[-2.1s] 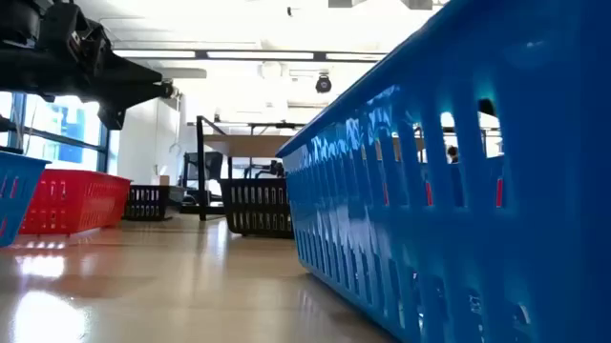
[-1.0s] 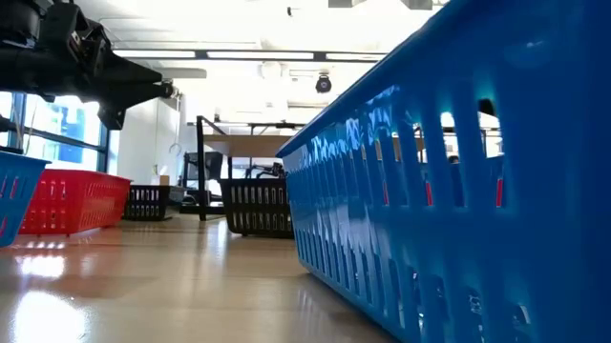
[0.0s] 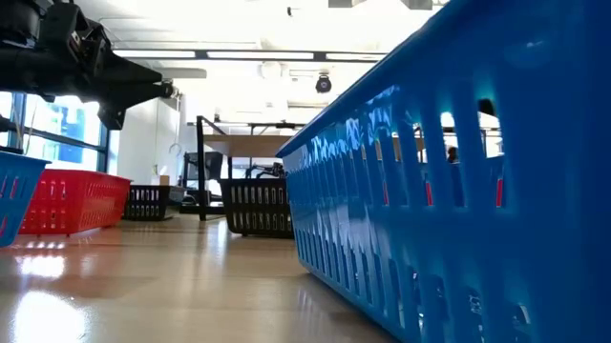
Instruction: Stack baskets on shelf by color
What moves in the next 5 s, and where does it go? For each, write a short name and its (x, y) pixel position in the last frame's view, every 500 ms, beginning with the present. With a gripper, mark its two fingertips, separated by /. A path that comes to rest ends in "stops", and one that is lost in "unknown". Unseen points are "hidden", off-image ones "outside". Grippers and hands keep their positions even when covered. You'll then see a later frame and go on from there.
black plastic basket: (266, 208) (266, 208) (266, 208) (266, 208) (266, 208) (266, 208) (266, 208) (266, 208) (266, 208) (266, 208) (266, 193)
robot's left gripper: (166, 90)/(162, 80) (165, 90)/(161, 78) (165, 92)/(163, 76) (167, 91)/(164, 66) (172, 33)/(168, 9) (198, 53)/(202, 32) (231, 72)/(239, 51) (237, 120)/(251, 102) (235, 163)/(251, 150) (238, 201)/(256, 192) (256, 200)/(257, 199)

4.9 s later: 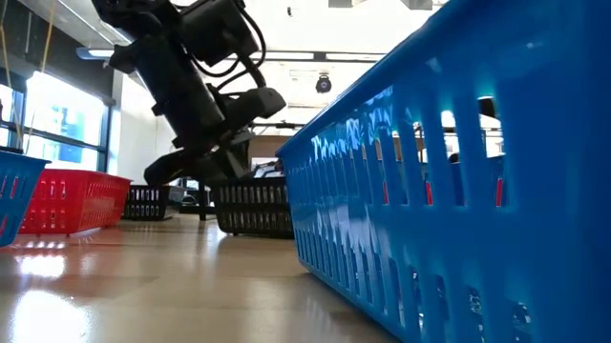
black plastic basket: (260, 207) (289, 139) (291, 38) (262, 33) (251, 50) (251, 81) (252, 112) (249, 117) stops
robot's left gripper: (248, 205)/(252, 202) (279, 159)/(279, 159) (272, 65)/(272, 65) (240, 32)/(240, 32) (233, 65)/(233, 65) (237, 99)/(237, 99) (233, 118)/(233, 118) (228, 122)/(228, 122) (226, 122)/(231, 120) (231, 116)/(235, 114) (227, 109)/(231, 107)
robot's right gripper: (464, 108)/(461, 119) (462, 108)/(461, 119) (463, 101)/(460, 113) (462, 82)/(460, 95) (465, 65)/(464, 77) (467, 72)/(467, 83) (461, 87)/(461, 97) stops

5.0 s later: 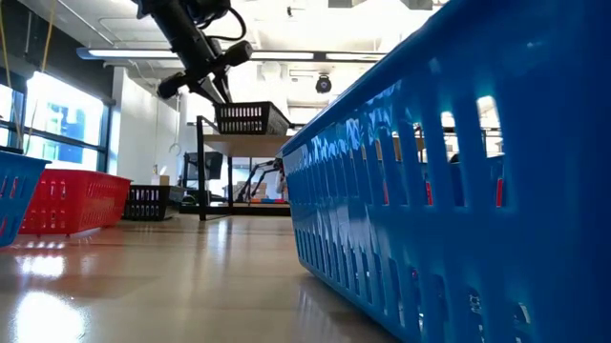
red plastic basket: (440, 204) (440, 204) (440, 204) (440, 204) (440, 204) (440, 204) (440, 204) (397, 154) (344, 91) (341, 84) (337, 71)
robot's left gripper: (227, 109)/(231, 107) (255, 81)/(258, 79) (266, 30)/(268, 26) (250, 13)/(252, 9) (251, 39)/(253, 35) stops
robot's right gripper: (461, 84)/(461, 94) (460, 78)/(460, 89) (453, 61)/(452, 75) (446, 82)/(451, 94) (459, 138)/(472, 148) (461, 180)/(476, 187) (466, 218)/(479, 223) (452, 206)/(453, 206) (380, 123)/(380, 123) (360, 99)/(360, 99) (350, 91)/(350, 91)

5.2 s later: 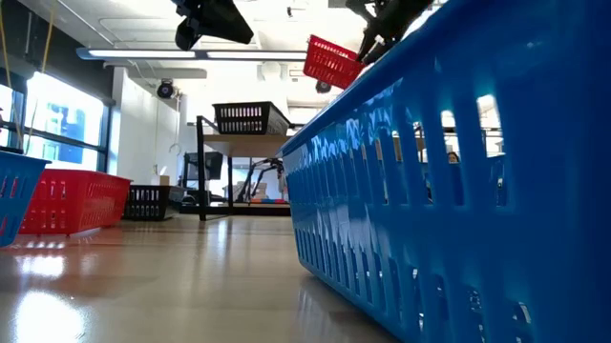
red plastic basket: (335, 63) (327, 97) (325, 114) (323, 114) (322, 113) (321, 114) stops
robot's left gripper: (250, 41)/(252, 38) (250, 41)/(252, 38) (250, 41)/(252, 38) (250, 41)/(252, 37) (250, 41)/(252, 37) (250, 41)/(252, 37) (250, 41)/(252, 37) (249, 43)/(251, 40) (261, 32)/(263, 29) (261, 28)/(263, 25) (279, 70)/(282, 67)
robot's right gripper: (351, 79)/(351, 79) (344, 111)/(344, 111) (346, 129)/(346, 129) (346, 133)/(346, 133) (343, 131)/(343, 132) (343, 131)/(345, 132) (342, 131)/(346, 133) (345, 112)/(354, 116) (341, 94)/(349, 97) (351, 70)/(357, 72) (365, 73)/(371, 75)

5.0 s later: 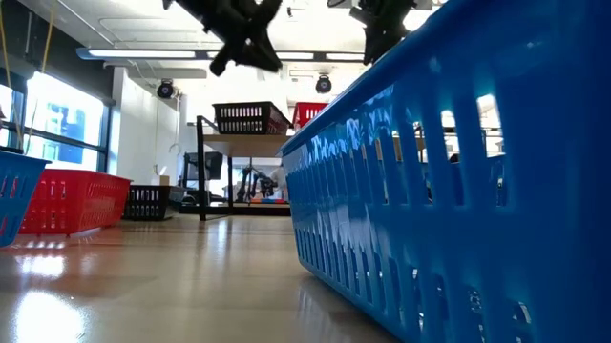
robot's left gripper: (279, 70)/(282, 67) (289, 87)/(293, 84) (266, 84)/(269, 82) (248, 94)/(250, 92) (253, 112)/(255, 111) (266, 115)/(268, 115) (269, 109)/(272, 108) (260, 62)/(262, 60) (237, 28)/(238, 25) (225, 36)/(226, 34) (210, 51)/(214, 41)
robot's right gripper: (365, 73)/(371, 75) (366, 74)/(371, 75) (365, 74)/(370, 75) (365, 74)/(370, 75) (363, 73)/(369, 74) (363, 73)/(369, 74) (367, 75)/(372, 76) (379, 79)/(385, 81) (399, 67)/(406, 68) (458, 77)/(468, 79) (469, 86)/(482, 89)

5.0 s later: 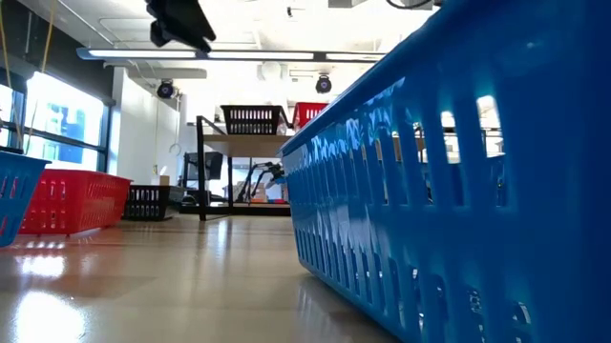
robot's left gripper: (210, 51)/(214, 41) (194, 61)/(198, 50) (190, 51)/(196, 36) (165, 37)/(174, 15) (63, 14)/outside outside outside outside outside outside outside
robot's right gripper: (469, 86)/(482, 89) (420, 64)/(432, 74) (401, 66)/(413, 79) (415, 79)/(427, 93) (414, 74)/(429, 97) (414, 67)/(428, 92) (412, 61)/(425, 88) (407, 64)/(419, 91) (407, 63)/(418, 90) (404, 57)/(415, 86) (406, 56)/(416, 85)

